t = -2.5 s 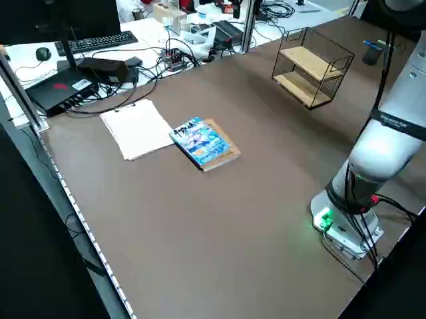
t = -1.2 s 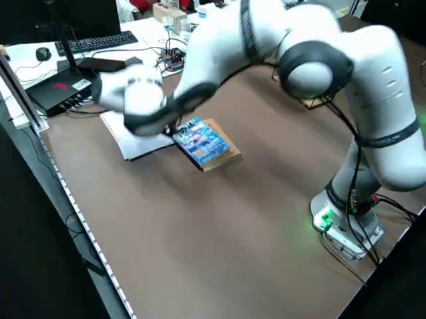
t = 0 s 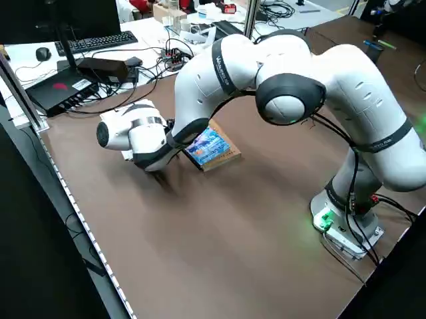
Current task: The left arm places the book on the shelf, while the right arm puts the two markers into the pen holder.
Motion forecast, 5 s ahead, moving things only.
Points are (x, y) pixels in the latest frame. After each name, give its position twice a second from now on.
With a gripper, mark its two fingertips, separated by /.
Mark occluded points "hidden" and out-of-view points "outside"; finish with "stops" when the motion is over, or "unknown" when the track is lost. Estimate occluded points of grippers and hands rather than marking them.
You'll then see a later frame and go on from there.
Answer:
blue book: (199, 141) (200, 135) (201, 130) (201, 126) hidden hidden hidden hidden hidden hidden hidden
blue marker: (373, 45) (373, 45) (373, 45) (374, 41) (375, 30) (377, 19) (376, 21) (374, 33) (373, 40) (373, 47) (372, 51)
left gripper: (185, 149)/(188, 134) (186, 143)/(188, 132) (188, 137)/(189, 130) (196, 124)/(197, 119) (221, 98)/(221, 93) (245, 71)/(246, 66) (268, 56)/(269, 51) (286, 52)/(287, 47) (289, 54)/(290, 50) (292, 57)/(292, 53) (293, 60)/(294, 55)
right gripper: (373, 41)/(379, 37) (372, 43)/(377, 39) (371, 44)/(375, 41) (371, 41)/(375, 39) (373, 30)/(376, 27) (375, 19)/(377, 16) (375, 19)/(377, 16) (373, 29)/(376, 25) outside outside outside

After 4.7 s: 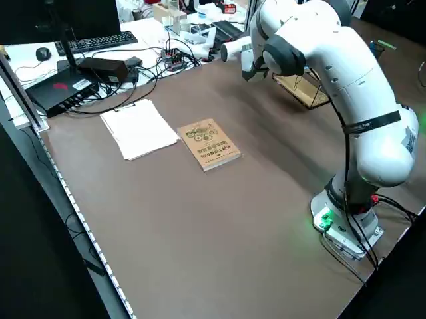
green marker: (387, 45) (387, 45) (387, 45) (387, 45) (387, 45) hidden hidden hidden (383, 23) (378, 36) (376, 43)
left gripper: (293, 58)/(294, 54) (294, 61)/(295, 56) (291, 66)/(293, 55) (277, 73)/(282, 61) (252, 82)/(262, 78) (238, 70)/(254, 61) (234, 53)/(252, 43) (236, 33)/(255, 27) (237, 16)/(258, 14) stops
right gripper: outside outside outside outside (382, 43)/(388, 39) (384, 45)/(388, 41) (384, 40)/(387, 37) (383, 29)/(387, 27) (382, 21)/(385, 19) (378, 31)/(381, 27) outside

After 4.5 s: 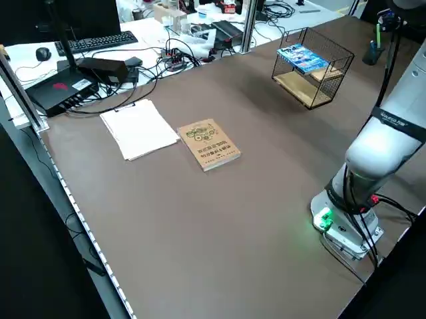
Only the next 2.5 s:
green marker: (378, 36) (376, 42) (375, 49) (373, 54) stops

